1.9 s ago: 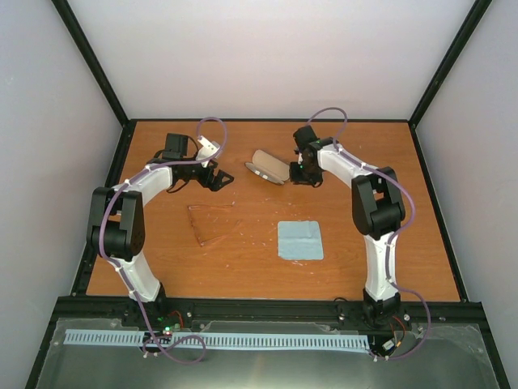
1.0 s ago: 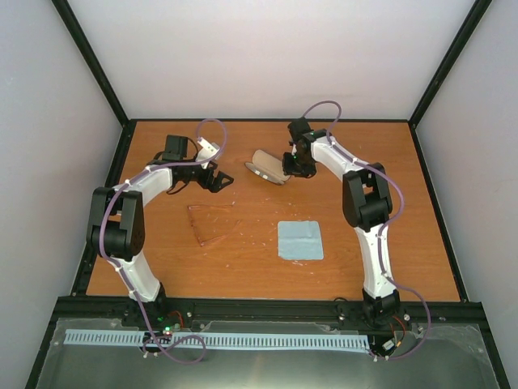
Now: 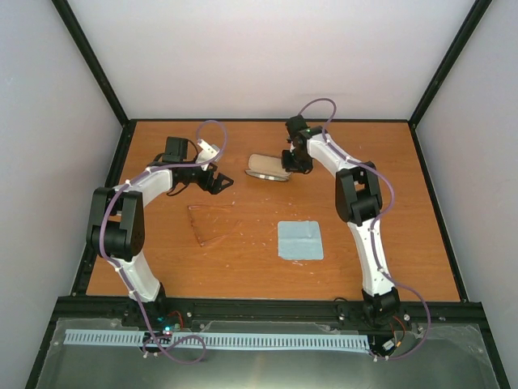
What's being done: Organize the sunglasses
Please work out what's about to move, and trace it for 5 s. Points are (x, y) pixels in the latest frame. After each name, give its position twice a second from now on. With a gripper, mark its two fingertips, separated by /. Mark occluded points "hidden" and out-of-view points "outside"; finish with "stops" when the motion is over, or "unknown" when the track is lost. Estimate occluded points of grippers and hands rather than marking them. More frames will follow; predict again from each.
light blue cleaning cloth: (300, 241) (300, 241) (300, 241) (300, 241) (300, 241) (300, 241) (300, 240) (306, 232) (309, 226) stops
robot's left gripper: (216, 169)/(232, 182) (216, 169)/(232, 182) (226, 163)/(240, 177) (228, 164)/(242, 179) (228, 165)/(242, 179) (228, 166)/(241, 181) (230, 170)/(242, 183) (253, 170)/(260, 182) (277, 184)/(283, 195) (285, 199)/(290, 209) (286, 200)/(291, 209)
robot's right gripper: (287, 171)/(293, 171) (288, 169)/(297, 170) (314, 191)/(322, 191) (317, 217)/(325, 217) (313, 223)/(321, 223) (314, 224)/(318, 224) (314, 225)/(315, 225) (319, 215)/(319, 215) (322, 208)/(323, 208) stops

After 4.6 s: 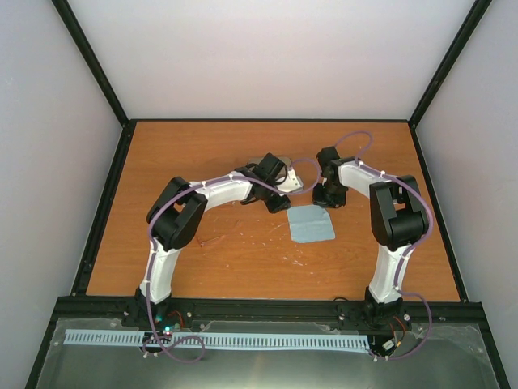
robot's left gripper: (284, 199)/(289, 208) (287, 201)/(292, 210) (286, 206)/(290, 213) (290, 212)/(291, 212) (290, 210)/(290, 211) (289, 202)/(290, 202) (289, 199)/(290, 199) (284, 205)/(284, 206) (283, 210)/(284, 210) (283, 217)/(283, 217) (285, 219)/(285, 220)
robot's right gripper: (323, 206)/(324, 206) (323, 206)/(324, 206) (323, 206)/(324, 206) (324, 207)/(324, 207) (324, 206)/(324, 206) (322, 205)/(322, 205) (319, 201)/(319, 201) (319, 208)/(319, 208) (319, 217)/(320, 217) (319, 222)/(320, 222) (320, 226)/(320, 226)

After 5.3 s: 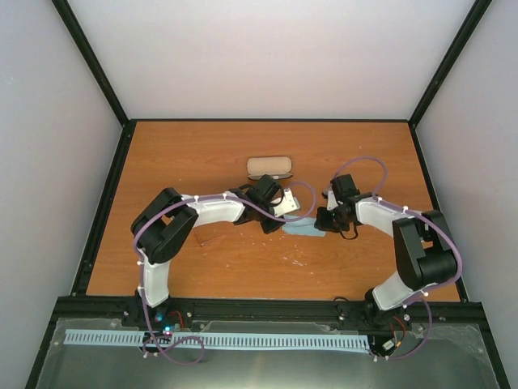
light blue cleaning cloth: (304, 225) (304, 225) (304, 225) (304, 225) (303, 225) (303, 225) (303, 225) (303, 225) (303, 225) (299, 219) (287, 199)
robot's left gripper: (283, 221)/(284, 224) (278, 216)/(284, 229) (260, 192)/(269, 204) (257, 189)/(267, 200) (258, 191)/(267, 201) (275, 199)/(282, 209) (280, 210)/(287, 220) (283, 213)/(287, 219) (285, 217)/(286, 218) (280, 213)/(280, 214) (267, 194)/(267, 194)
robot's right gripper: (316, 226)/(322, 226) (318, 219)/(331, 221) (320, 222)/(334, 223) (320, 222)/(332, 222) (318, 222)/(322, 221) (320, 222)/(320, 222) (320, 221)/(320, 221) (320, 221)/(320, 221) (320, 221)/(320, 221) (317, 214)/(317, 214) (303, 191)/(303, 191)

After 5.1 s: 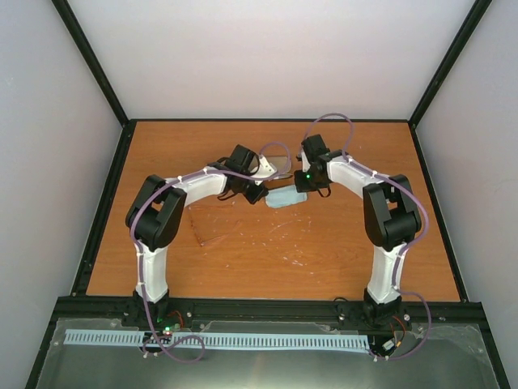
light blue cleaning cloth: (286, 196) (276, 176) (273, 172) (270, 169) stops
robot's left gripper: (266, 193)/(266, 193) (254, 170)/(255, 170) (252, 168)/(253, 168) (249, 166)/(249, 166) (250, 166)/(250, 166) (250, 166)/(250, 167) (248, 165)/(249, 166) (246, 166)/(249, 168) (242, 162)/(249, 168) (238, 155)/(249, 164) (196, 172)/(207, 183)
robot's right gripper: (301, 188)/(301, 188) (293, 170)/(293, 170) (288, 162)/(288, 162) (284, 162)/(285, 162) (284, 163)/(284, 163) (284, 160)/(284, 160) (282, 158)/(282, 157) (280, 158)/(283, 158) (279, 159)/(286, 158) (285, 159)/(297, 157) (265, 165)/(277, 161)

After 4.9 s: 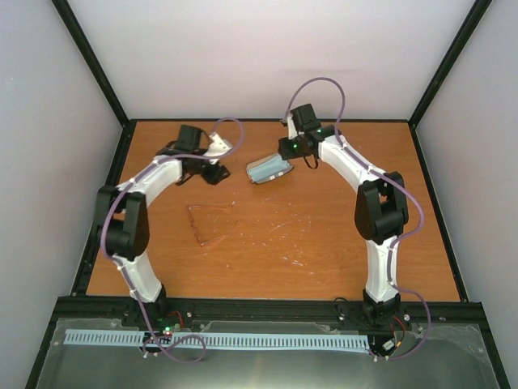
translucent orange sunglasses: (207, 223) (207, 223) (207, 223) (207, 222) (208, 218) (208, 215) (216, 200) (235, 186) (245, 178) (251, 181) (252, 182)
robot's left gripper: (218, 164)/(228, 174) (189, 201)/(188, 218) (190, 204)/(183, 218) (192, 208)/(184, 220) (193, 211)/(188, 218) (189, 214)/(186, 218) (199, 207)/(198, 208) (229, 185)/(229, 186) (241, 169)/(241, 171) (248, 174)/(248, 175) (251, 174)/(251, 176)
robot's right gripper: (279, 152)/(292, 149) (259, 195)/(271, 190) (261, 193)/(273, 188) (261, 193)/(274, 189) (262, 194)/(274, 190) (263, 198)/(275, 194) (265, 194)/(277, 191) (266, 170)/(272, 175) (262, 172)/(264, 178) (255, 175)/(257, 181) (250, 185)/(251, 190)

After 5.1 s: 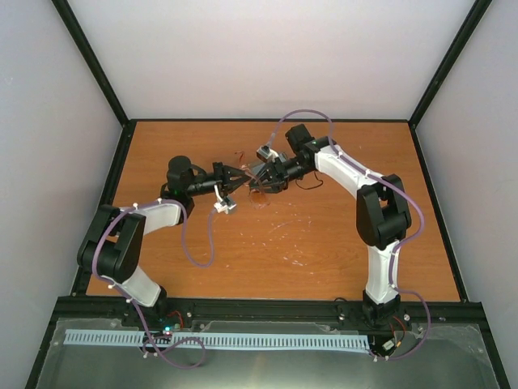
translucent orange sunglasses: (252, 182) (249, 186) (265, 163) (260, 172) (256, 166) (255, 156) (255, 150) (254, 137) (250, 136) (253, 148) (269, 143)
robot's left gripper: (252, 174)/(252, 176) (254, 171)/(254, 178) (237, 155)/(243, 171) (230, 112)/(232, 115) (247, 135)/(248, 138) (263, 153)/(263, 156) (241, 138)/(245, 144) (229, 155)/(231, 158) (246, 162)/(247, 166) (248, 151)/(250, 156) (245, 161)/(248, 166)
robot's right gripper: (250, 186)/(251, 190) (249, 188)/(250, 189) (269, 168)/(269, 168) (265, 178)/(266, 179) (261, 167)/(261, 168) (255, 155)/(255, 156) (259, 163)/(260, 164) (257, 134)/(257, 134) (249, 137)/(250, 137) (248, 157)/(248, 158) (287, 130)/(287, 130)

